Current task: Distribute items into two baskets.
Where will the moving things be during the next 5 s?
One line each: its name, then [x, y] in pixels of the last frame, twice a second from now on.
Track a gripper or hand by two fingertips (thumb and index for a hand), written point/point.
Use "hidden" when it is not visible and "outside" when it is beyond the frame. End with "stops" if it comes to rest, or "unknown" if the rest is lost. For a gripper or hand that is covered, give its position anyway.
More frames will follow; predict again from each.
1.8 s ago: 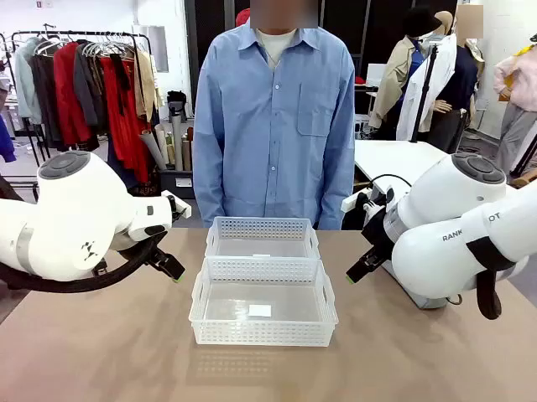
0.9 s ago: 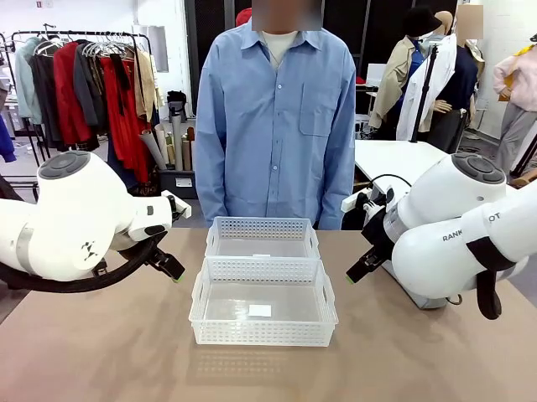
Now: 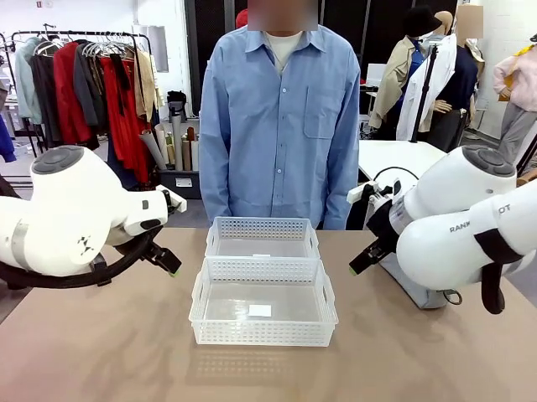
hand on the right: outside outside outside outside outside [317, 228]/[324, 234] [334, 205]/[344, 214] [359, 198]/[383, 209] [367, 206]/[400, 218] [363, 208]/[395, 220] [361, 209]/[393, 221]
robot's left gripper: [174, 272]/[147, 256] [160, 246]/[130, 233] [131, 220]/[106, 212] [94, 209]/[73, 206] [41, 196]/[17, 197] [21, 202]/outside stops
robot's right gripper: [379, 253]/[352, 270] [391, 238]/[364, 250] [415, 223]/[391, 228] [453, 211]/[430, 210] [489, 210]/[468, 207] [515, 205]/[496, 200] [517, 207]/[499, 202] [517, 208]/[502, 202] [515, 212]/[498, 206] [516, 212]/[499, 206] [489, 208]/[472, 204]

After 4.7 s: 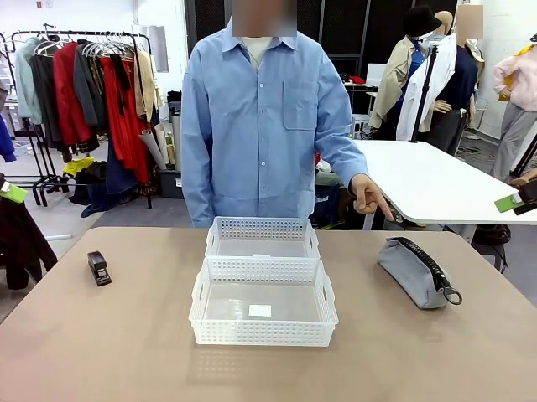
hand on the right: [360, 209]/[392, 220] [362, 209]/[393, 221] [363, 209]/[395, 222] [365, 211]/[395, 225] [364, 215]/[394, 229] [364, 217]/[392, 233] [363, 218]/[392, 234] [364, 219]/[392, 234] [364, 219]/[393, 234] [364, 218]/[392, 233] [356, 213]/[377, 228]
robot's right gripper: [510, 211]/[494, 206] [473, 207]/[457, 203] [458, 214]/[439, 214] [454, 224]/[432, 229] [446, 241]/[423, 247] [441, 256]/[417, 262] [437, 263]/[411, 270] [437, 263]/[410, 269] [434, 267]/[412, 272] [426, 271]/[417, 273] [424, 272]/[422, 273]

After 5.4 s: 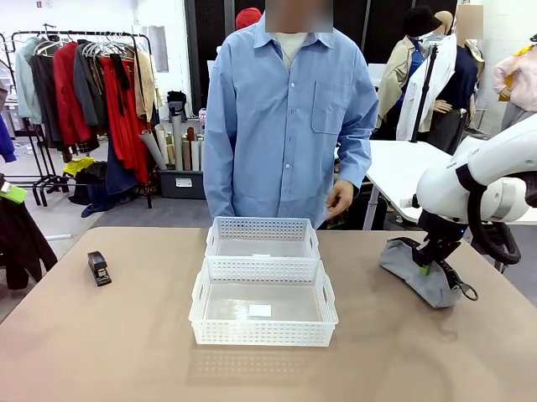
grey zippered pencil pouch: [422, 272] [430, 252] [432, 214] [432, 177] [443, 161] stops
hand on the left: outside outside outside outside outside outside [276, 175]/[279, 180] [284, 174]/[268, 183] [278, 178]/[262, 191] [274, 181]/[258, 193] [273, 182]/[257, 194]
hand on the right: [328, 205]/[326, 219] [327, 237]/[332, 245] outside outside outside outside outside outside outside outside outside
robot's right gripper: [425, 273]/[423, 273] [433, 254]/[432, 254] [434, 213]/[432, 214] [436, 173]/[435, 174] [448, 163]/[447, 165] stops

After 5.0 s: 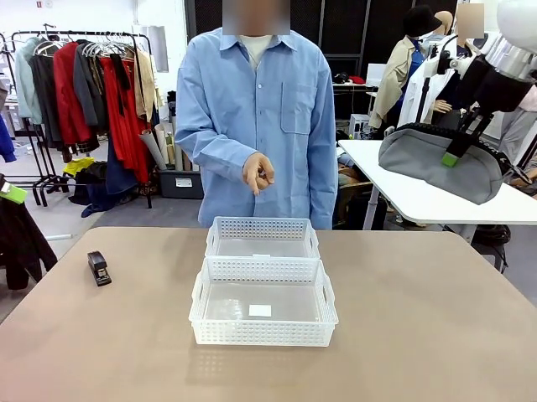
grey zippered pencil pouch: [443, 162] [444, 169] [443, 177] [437, 188] [424, 200] [408, 211] [385, 224] [371, 233] [424, 242] [448, 250] [449, 251]
hand on the left: [273, 182]/[257, 194] [277, 182]/[260, 194] [280, 183]/[263, 194] [282, 183]/[265, 194] [284, 184]/[267, 196] [284, 185]/[267, 198] [287, 178]/[273, 182] [299, 143]/[290, 113] [295, 132]/[281, 103] [288, 129]/[275, 100] [290, 135]/[277, 107]
robot's right gripper: [446, 163]/[445, 164] [448, 167]/[447, 168] [446, 177]/[446, 179] [441, 189]/[441, 191] [427, 204]/[428, 206] [412, 212]/[413, 214] [385, 225]/[386, 227] [357, 235]/[358, 237] [423, 239]/[424, 241] [450, 251]/[452, 253] [450, 250]/[451, 252]

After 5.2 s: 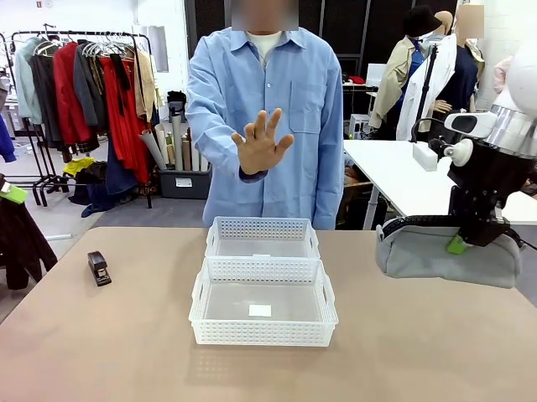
grey zippered pencil pouch: [449, 251] [449, 251] [449, 251] [449, 251] [449, 251] [449, 251] [446, 253] [415, 240] [378, 231] [348, 228] [318, 224]
hand on the left: [292, 137]/[279, 110] [291, 139]/[281, 122] [281, 141]/[276, 144] [277, 176]/[261, 195] [274, 178]/[259, 199] [273, 179]/[258, 200] [272, 179]/[257, 200] [274, 178]/[258, 199] stops
robot's right gripper: [450, 250]/[451, 252] [450, 250]/[451, 252] [450, 250]/[451, 252] [450, 250]/[451, 252] [450, 250]/[451, 252] [450, 250]/[451, 252] [446, 252]/[447, 253] [415, 240]/[416, 242] [379, 231]/[380, 232] [354, 221]/[355, 222] [322, 223]/[323, 224]

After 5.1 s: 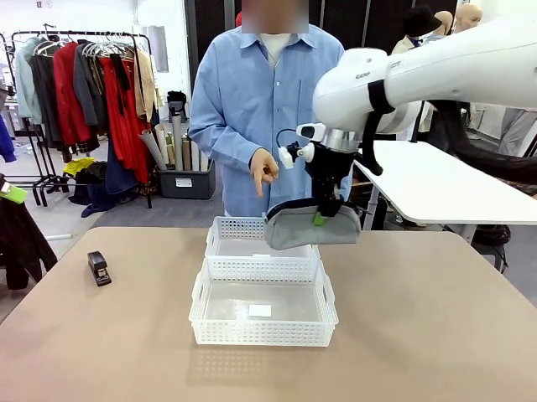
grey zippered pencil pouch: [312, 224] [294, 220] [279, 218] [272, 223] [268, 230] [268, 239] [268, 246] [268, 250] stops
robot's right gripper: [315, 224]/[316, 225] [295, 218]/[296, 220] [285, 217]/[285, 219] [274, 221]/[274, 223] [272, 228]/[272, 230] [272, 237]/[272, 238] [272, 246]/[272, 247] [272, 249]/[273, 250] [270, 247]/[271, 252] [270, 238]/[272, 252] [276, 218]/[282, 234]

